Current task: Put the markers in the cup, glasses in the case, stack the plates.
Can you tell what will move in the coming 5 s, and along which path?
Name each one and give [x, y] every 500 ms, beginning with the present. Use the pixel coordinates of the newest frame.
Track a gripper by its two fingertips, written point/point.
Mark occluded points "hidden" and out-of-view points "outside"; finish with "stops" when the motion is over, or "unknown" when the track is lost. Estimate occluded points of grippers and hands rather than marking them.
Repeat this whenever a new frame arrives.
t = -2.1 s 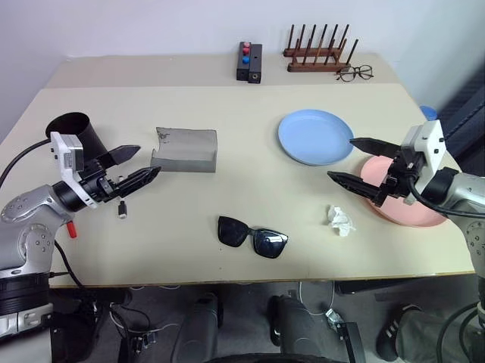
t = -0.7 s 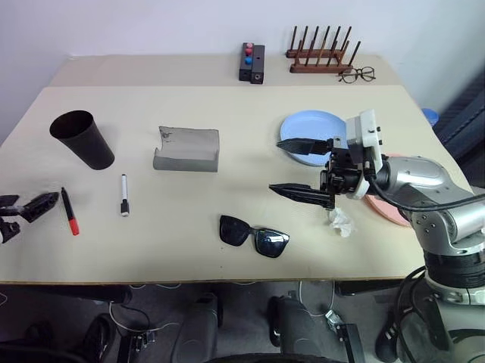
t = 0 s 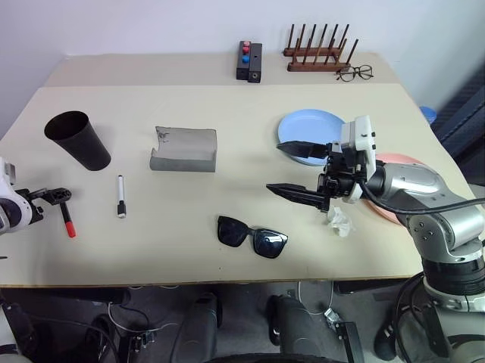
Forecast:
black marker with red cap: [67, 213] [67, 213] [67, 213] [67, 213] [62, 217] [54, 221] [65, 188] [62, 106] [6, 74] [34, 84] [50, 96]
left gripper: [44, 212]/[71, 194] [48, 213]/[77, 195] [50, 210]/[79, 193] [59, 209]/[77, 196] [61, 212]/[66, 208] [58, 215]/[62, 212] [66, 185]/[71, 181] [59, 108]/[64, 103] [0, 68]/[3, 64] [28, 83]/[34, 79] [47, 97]/[53, 94]
right gripper: [276, 146]/[266, 185] [275, 144]/[263, 184] [274, 145]/[262, 184] [275, 145]/[263, 184] [276, 144]/[263, 184] [276, 144]/[262, 183] [278, 144]/[264, 182] [281, 142]/[267, 179] [282, 140]/[267, 176] stops

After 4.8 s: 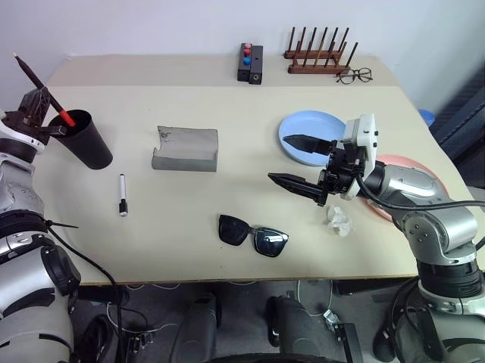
black marker with red cap: [45, 90] [59, 105] hidden hidden hidden [85, 136] [85, 136] [85, 136] hidden [85, 136] [85, 136]
white marker with black cap: [122, 197] [122, 197] [122, 197] [122, 197] [122, 197] [122, 197] [123, 196] [127, 195] [126, 159] [87, 83] [35, 82]
left gripper: [41, 91]/[47, 87] [57, 107]/[62, 104] [49, 100]/[77, 97] [82, 125]/[116, 125] [109, 166]/[142, 165] [115, 192]/[144, 182] [120, 192]/[146, 183] [126, 191]/[135, 188] [125, 157]/[130, 155] [85, 82]/[91, 79] [29, 78]/[34, 74]
right gripper: [283, 138]/[268, 174] [283, 138]/[268, 174] [283, 137]/[268, 173] [291, 128]/[277, 167] [299, 127]/[286, 166] [299, 132]/[286, 169] [299, 132]/[284, 169] [299, 132]/[283, 167] [297, 132]/[280, 166] [294, 130]/[278, 165] [293, 129]/[277, 164]

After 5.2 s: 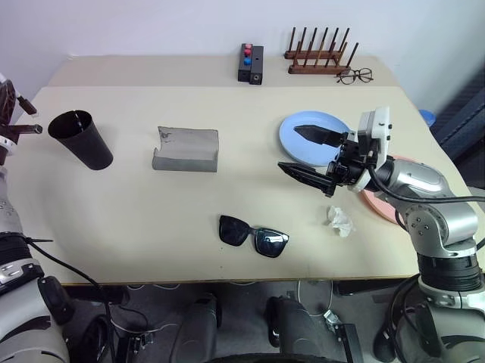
white marker with black cap: [13, 90] [45, 108] [68, 125] [86, 139] stops
gray glasses case: [185, 150] [185, 150] [185, 150] [185, 150] [185, 150] [183, 150] [175, 165] [169, 192] [165, 209] [161, 226] [163, 229]
left gripper: [5, 84]/[11, 80] [42, 107]/[47, 104] [45, 110]/[64, 108] [67, 110]/[102, 113] [155, 133]/[176, 148] [193, 154]/[206, 171] [189, 178]/[194, 181] [183, 198]/[186, 206] [189, 194]/[189, 214] [195, 189]/[191, 223] [234, 197]/[224, 232]
right gripper: [293, 129]/[277, 163] [294, 127]/[277, 162] [294, 127]/[277, 162] [296, 127]/[279, 162] [300, 128]/[283, 162] [306, 128]/[286, 162] [305, 126]/[285, 161] [303, 125]/[284, 160] [303, 125]/[284, 160] [302, 124]/[283, 159] [323, 151]/[306, 187]

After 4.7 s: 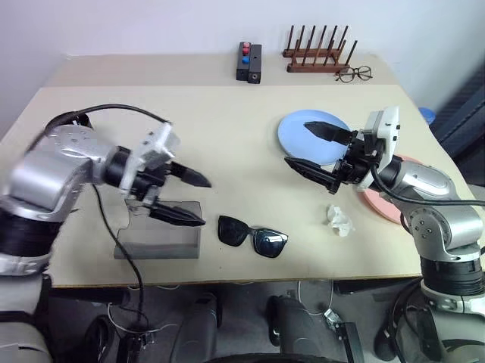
black marker with red cap: [85, 136] [91, 135] [93, 134] [104, 133] [95, 135] hidden hidden [91, 135] stops
white marker with black cap: [86, 139] [92, 137] [94, 136] [104, 135] [95, 137] hidden hidden [91, 138] stops
gray glasses case: [161, 230] [164, 228] [165, 228] [171, 225] [166, 228] stops
black sunglasses: [252, 237] [256, 236] [258, 236] [266, 237] [247, 203] [212, 194] [183, 210] [161, 225] [165, 235] stops
pink plate: [405, 190] [410, 191] [412, 192] [418, 195] [412, 191] stops
left gripper: [211, 186]/[206, 223] [249, 205]/[236, 237] [274, 220]/[256, 249] [270, 237]/[268, 241] [250, 202]/[249, 207] [218, 193]/[217, 198] [188, 207]/[188, 213] [167, 222]/[166, 227] [172, 237]/[171, 241] [168, 241]/[167, 247] [170, 233]/[160, 257]
right gripper: [304, 124]/[284, 158] [335, 169]/[320, 206] [349, 188]/[335, 226] [351, 181]/[335, 219] [343, 176]/[327, 213] [332, 171]/[317, 208] [328, 167]/[314, 204] [325, 164]/[311, 200] [330, 163]/[314, 199] stops

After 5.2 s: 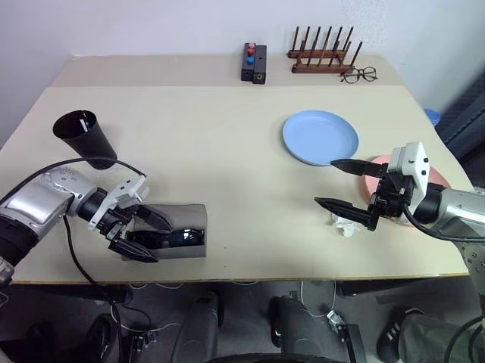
gray glasses case: [165, 231] [165, 231] [165, 231] [165, 237] [164, 242] stops
pink plate: [410, 190] [410, 190] [410, 190] [410, 190] [410, 190] [410, 190] [410, 190] [408, 177] [381, 134] [329, 126] [321, 138]
left gripper: [171, 230]/[158, 261] [169, 172]/[167, 185] [176, 196]/[175, 200] [176, 202]/[175, 205] [177, 208]/[176, 211] [199, 130]/[200, 164] [209, 137]/[209, 167] [210, 141]/[210, 171] [203, 132]/[208, 161] [192, 120]/[207, 147] [195, 123]/[208, 152]
right gripper: [330, 163]/[314, 199] [328, 163]/[313, 199] [329, 161]/[312, 197] [329, 160]/[312, 196] [329, 159]/[312, 196] [336, 160]/[316, 192] [375, 172]/[351, 190] [378, 186]/[370, 192] [356, 144]/[351, 148] [311, 141]/[306, 144] [334, 117]/[309, 140]

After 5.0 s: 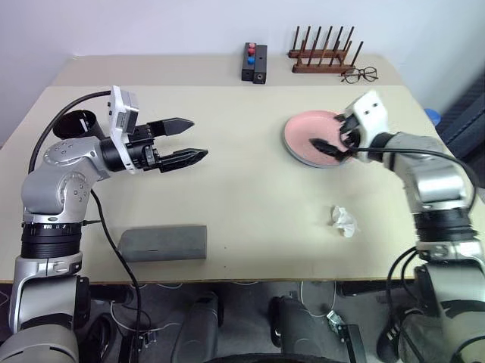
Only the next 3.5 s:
crumpled white tissue: [345, 221] [345, 221] [344, 219] [343, 190] [336, 102] [314, 144] stops
left gripper: [195, 123]/[208, 152] [205, 172]/[202, 204] [205, 187]/[197, 223] [201, 169]/[198, 204] [191, 100]/[212, 128] [186, 112]/[209, 138] [164, 145]/[175, 173] [149, 177]/[150, 209]
right gripper: [334, 117]/[309, 140] [342, 188]/[327, 214] [348, 203]/[336, 223] [346, 186]/[341, 192] [342, 96]/[333, 101] [324, 134]/[308, 146] [324, 144]/[309, 170] [327, 155]/[314, 194]

